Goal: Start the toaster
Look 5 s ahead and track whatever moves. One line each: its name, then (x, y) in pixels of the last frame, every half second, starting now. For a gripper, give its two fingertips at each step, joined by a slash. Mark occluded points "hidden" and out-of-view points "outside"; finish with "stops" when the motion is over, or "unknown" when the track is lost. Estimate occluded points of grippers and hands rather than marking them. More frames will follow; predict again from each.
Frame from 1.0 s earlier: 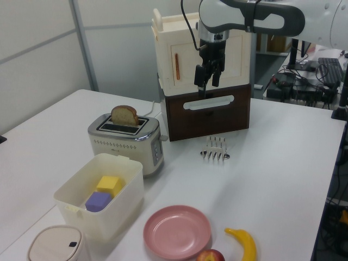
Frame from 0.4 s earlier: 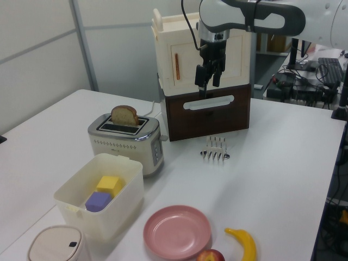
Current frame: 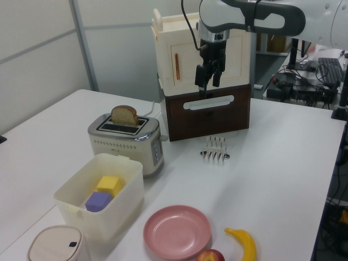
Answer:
gripper: (216, 87)/(203, 96) (216, 87)/(203, 96) (216, 87)/(203, 96) (214, 89)/(205, 97) (214, 94)/(211, 97) (211, 98)/(211, 98) (200, 101)/(200, 101) (177, 119)/(177, 119) (169, 130)/(169, 130) (164, 135)/(164, 135) (161, 139)/(161, 139)

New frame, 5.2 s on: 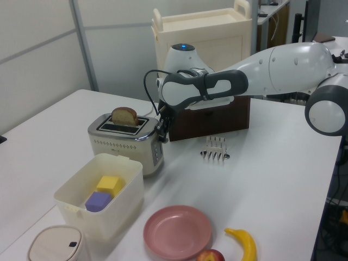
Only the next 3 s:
toaster lever: (164, 141) (165, 150) (165, 152) (165, 146) (164, 140) stops
slice of bread: (125, 120) (126, 127) (126, 128) (126, 125) (125, 120) stops
gripper: (162, 140)/(162, 140) (165, 149)/(165, 149) (166, 152)/(166, 152) (166, 146)/(165, 146) (168, 128)/(167, 129) (181, 104)/(176, 108) (205, 97)/(194, 109)

